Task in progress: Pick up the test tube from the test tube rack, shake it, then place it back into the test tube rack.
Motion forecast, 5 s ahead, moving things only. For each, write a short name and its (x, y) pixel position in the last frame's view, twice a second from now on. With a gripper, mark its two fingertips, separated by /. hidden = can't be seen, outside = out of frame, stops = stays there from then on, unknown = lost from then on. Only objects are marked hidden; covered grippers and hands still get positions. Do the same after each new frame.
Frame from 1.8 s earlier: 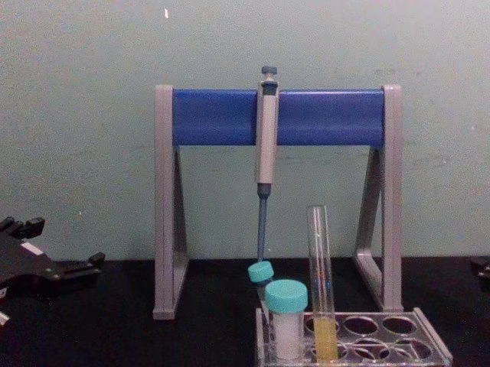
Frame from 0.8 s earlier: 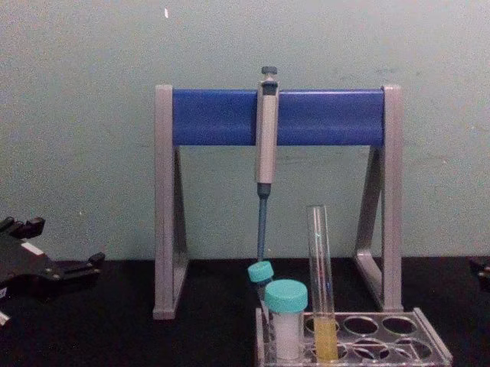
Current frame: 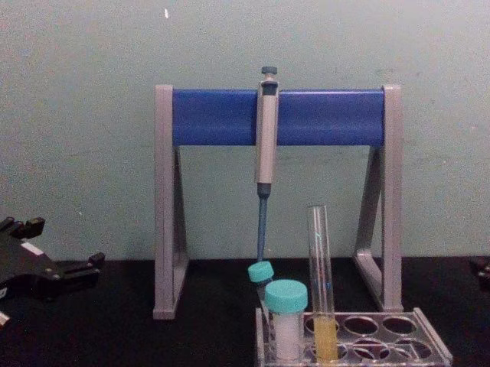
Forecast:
robot's right gripper: (476, 263)/outside (476, 263)/outside (472, 263)/outside (438, 277)/outside (372, 280)/(423, 260) (312, 265)/(361, 244) (282, 261)/(330, 238) (277, 264)/(325, 242) (280, 262)/(323, 242) (292, 256)/(313, 247) (298, 254)/(310, 249)

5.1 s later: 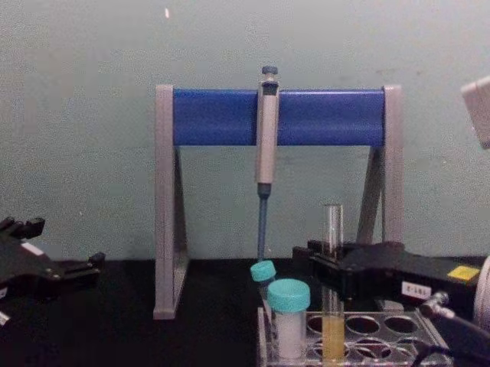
glass test tube with yellow liquid: (333, 287) (331, 281) (329, 275) (333, 254) (344, 209) (361, 197) (380, 194) (371, 208) (340, 200) (353, 190) (386, 195)
robot's right gripper: (298, 254)/(310, 249) (297, 247)/(308, 241) (291, 234)/(303, 226) (295, 209)/(308, 202) (308, 157)/(321, 152) (327, 138)/(339, 135) (340, 143)/(353, 139) (352, 163)/(364, 159) (308, 149)/(321, 146) (323, 142)/(335, 138) (355, 145)/(368, 141)

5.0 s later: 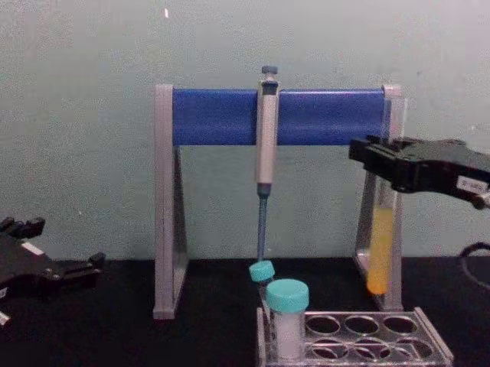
glass test tube with yellow liquid: (386, 195) (361, 207) (358, 202) (361, 193) (394, 194) (359, 213) (360, 205) (361, 197) (362, 189) (354, 208) (347, 226)
robot's right gripper: (355, 145)/(368, 141) (330, 160)/(342, 156) (319, 145)/(332, 142) (332, 146)/(345, 142) (362, 145)/(375, 141) (326, 159)/(338, 154) (314, 140)/(327, 136) (334, 140)/(347, 136) (333, 140)/(346, 136) (325, 144)/(338, 141) (312, 170)/(323, 166)

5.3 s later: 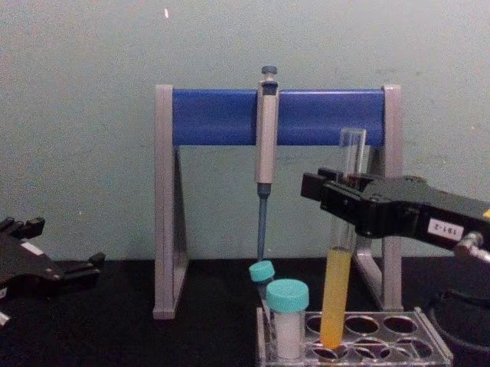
glass test tube with yellow liquid: (342, 238) (337, 257) (332, 274) (330, 280) (329, 286) (327, 287) (328, 288) (333, 289) stops
robot's right gripper: (307, 182)/(319, 177) (302, 203)/(314, 198) (296, 229)/(308, 223) (293, 247)/(305, 240) (293, 252)/(305, 246) (293, 254)/(305, 247) (281, 257)/(311, 241) (272, 263)/(322, 237) (280, 244)/(330, 220) (382, 135)/(440, 119) (453, 227)/outside

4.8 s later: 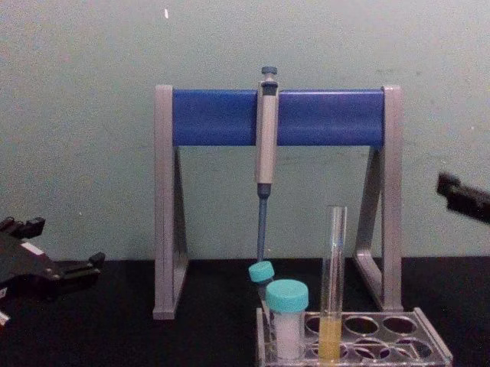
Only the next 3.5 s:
robot's right gripper: (443, 179)/outside (456, 289)/outside (449, 329)/outside stops

